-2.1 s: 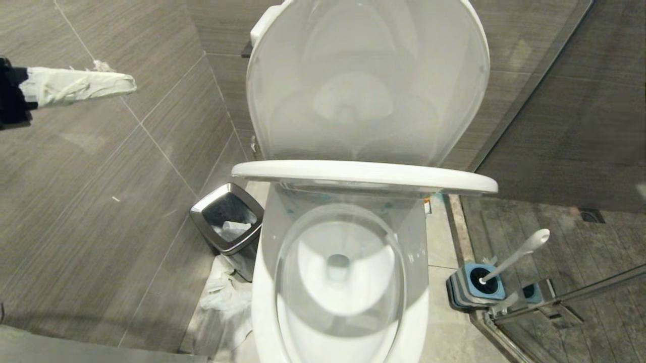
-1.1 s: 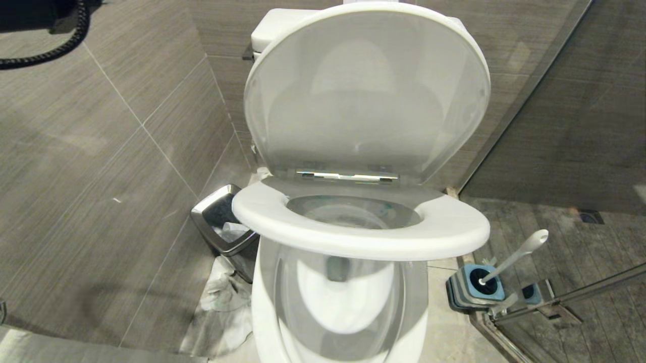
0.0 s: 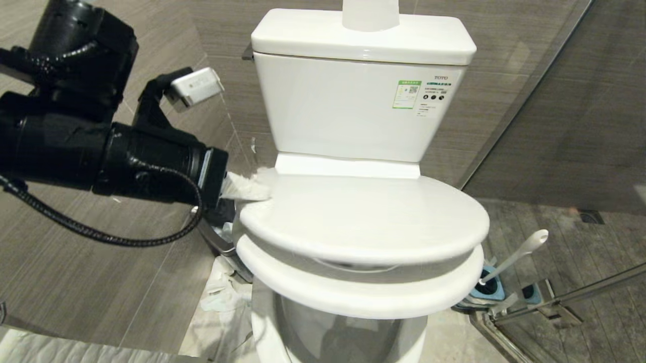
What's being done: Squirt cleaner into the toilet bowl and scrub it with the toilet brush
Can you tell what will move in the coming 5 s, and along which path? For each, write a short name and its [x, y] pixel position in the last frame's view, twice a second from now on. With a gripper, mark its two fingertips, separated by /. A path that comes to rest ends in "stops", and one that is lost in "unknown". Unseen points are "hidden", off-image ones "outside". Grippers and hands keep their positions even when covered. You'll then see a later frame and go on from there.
white toilet lid: [361, 220] [358, 248] [355, 265] [355, 267] [354, 271] [352, 276] [349, 279] [347, 279] stops
white toilet seat ring: [358, 251] [355, 267] [353, 279] [352, 282] [351, 282] hidden hidden hidden hidden hidden hidden
robot's left gripper: [272, 196]/[273, 196] [255, 271]/[257, 271] [253, 283]/[255, 284] [289, 263]/[291, 264] [307, 260]/[308, 261] [317, 246]/[318, 247] [309, 264]/[310, 264] [307, 271]/[308, 271] [306, 280]/[307, 280] [308, 284]/[309, 284] [300, 252]/[301, 252]

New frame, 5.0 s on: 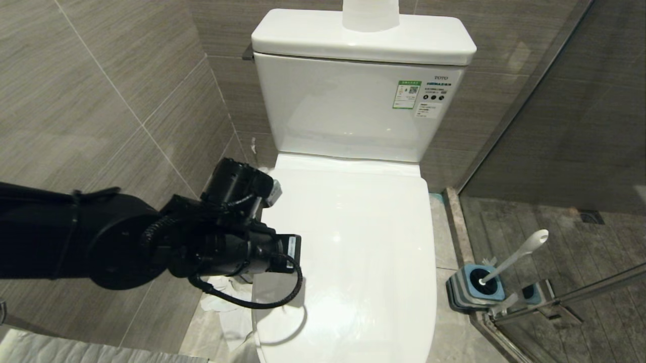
robot's left gripper: [300, 252]/[301, 252] [263, 250]/[264, 250] [214, 221]/[215, 222] [153, 125]/[154, 125] outside outside outside outside outside outside outside

